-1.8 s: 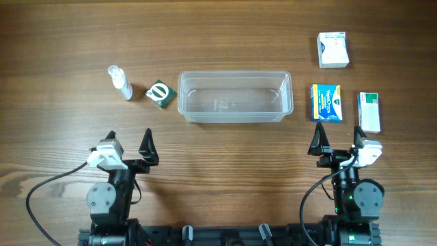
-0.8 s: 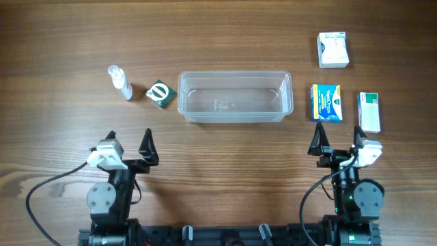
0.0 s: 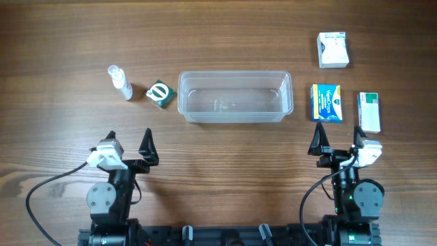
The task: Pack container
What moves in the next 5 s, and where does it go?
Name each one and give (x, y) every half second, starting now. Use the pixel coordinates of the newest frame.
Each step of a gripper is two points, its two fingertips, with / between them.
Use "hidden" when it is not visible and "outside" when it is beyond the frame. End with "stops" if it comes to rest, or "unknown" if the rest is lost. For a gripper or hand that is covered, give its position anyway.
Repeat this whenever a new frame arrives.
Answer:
robot's right gripper: (320, 124)/(355, 126) (320, 124)/(355, 126) (320, 124)/(355, 126) (320, 124)/(355, 126) (324, 123)/(359, 127) (324, 122)/(359, 126) (314, 122)/(348, 122) (310, 83)/(343, 83) (307, 68)/(342, 64) (313, 53)/(346, 54) (322, 62)/(357, 65)

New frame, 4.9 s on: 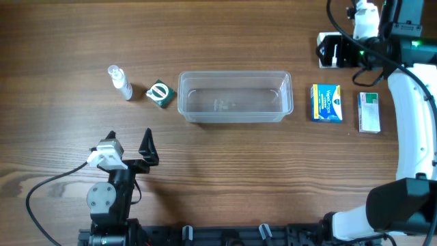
blue and yellow VapoDrops box: (326, 103) (326, 103) (326, 103) (326, 103) (327, 103) (328, 102) (329, 101) (315, 80) (288, 73) (273, 83) (275, 88)
robot's right gripper: (319, 53)/(354, 52) (317, 86)/(350, 91) (308, 96)/(338, 101) (313, 95)/(344, 99) (313, 99)/(341, 103) (316, 101)/(337, 104) (316, 101)/(337, 104) (319, 66)/(341, 70) (268, 76)/(288, 77) (263, 82)/(285, 81) (264, 84)/(285, 85)

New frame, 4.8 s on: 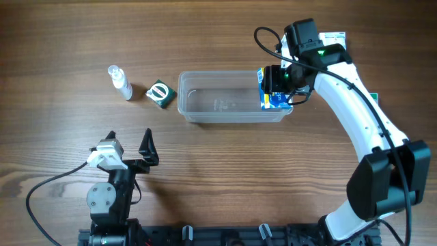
blue and yellow VapoDrops box: (274, 88) (275, 88) (273, 90) (265, 101) stops
white box with blue print: (333, 50) (333, 50) (333, 50) (333, 50) (333, 50) (333, 50) (333, 50) (333, 50) (332, 50) (333, 46) (341, 31)
robot's right gripper: (263, 86)/(285, 87) (264, 84)/(286, 85) (263, 85)/(287, 87) (262, 85)/(287, 86) (288, 51)/(320, 53) (323, 38)/(356, 41) (317, 34)/(347, 34) (318, 43)/(346, 43) (317, 52)/(343, 53) (320, 53)/(339, 54) (328, 35)/(350, 39)

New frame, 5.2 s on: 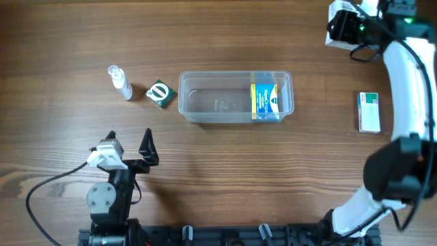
white box with blue print: (343, 25) (307, 51) (276, 78) (275, 84) (271, 90) (269, 96) stops
robot's right gripper: (328, 27)/(350, 32) (288, 56)/(309, 60) (262, 85)/(283, 86) (263, 87)/(284, 88) (258, 91)/(283, 91) (258, 90)/(283, 90) (280, 81)/(308, 83) (345, 79)/(375, 91) (351, 93)/(379, 107) (356, 95)/(383, 110) (355, 98)/(382, 111)

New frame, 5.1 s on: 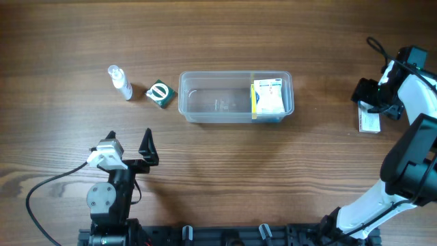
narrow white and green box: (369, 112) (367, 113) (358, 112) (347, 107) (347, 107) (347, 107) (347, 107) (346, 107) (344, 106) (338, 91) (312, 68)
robot's right gripper: (354, 98)/(382, 110) (352, 105)/(373, 113) (346, 106)/(363, 113) (338, 86)/(355, 92) (328, 76)/(349, 80) (333, 83)/(360, 87) (336, 94)/(363, 98) (335, 100)/(354, 103) (337, 101)/(350, 103) (328, 95)/(340, 97) (309, 51)/(323, 49)

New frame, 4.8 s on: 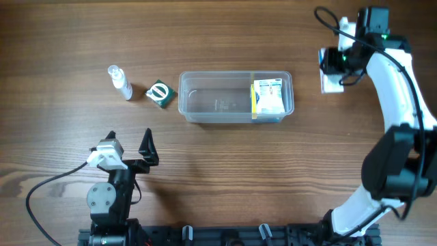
narrow white and green box: (331, 70) (283, 64) (240, 81) (234, 88) (225, 98) stops
robot's left gripper: (114, 132)/(148, 129) (114, 132)/(148, 129) (114, 132)/(148, 129) (114, 132)/(148, 129) (114, 132)/(148, 129) (114, 132)/(148, 129) (114, 132)/(148, 129) (114, 132)/(148, 129) (111, 131)/(144, 126) (120, 111)/(153, 106) (130, 95)/(162, 99)
robot's right gripper: (321, 64)/(335, 64) (266, 65)/(280, 57) (233, 82)/(243, 72) (225, 89)/(233, 80) (224, 96)/(230, 78) (216, 103)/(229, 79) (238, 64)/(270, 51) (333, 42)/(366, 53) (341, 42)/(374, 54) stops

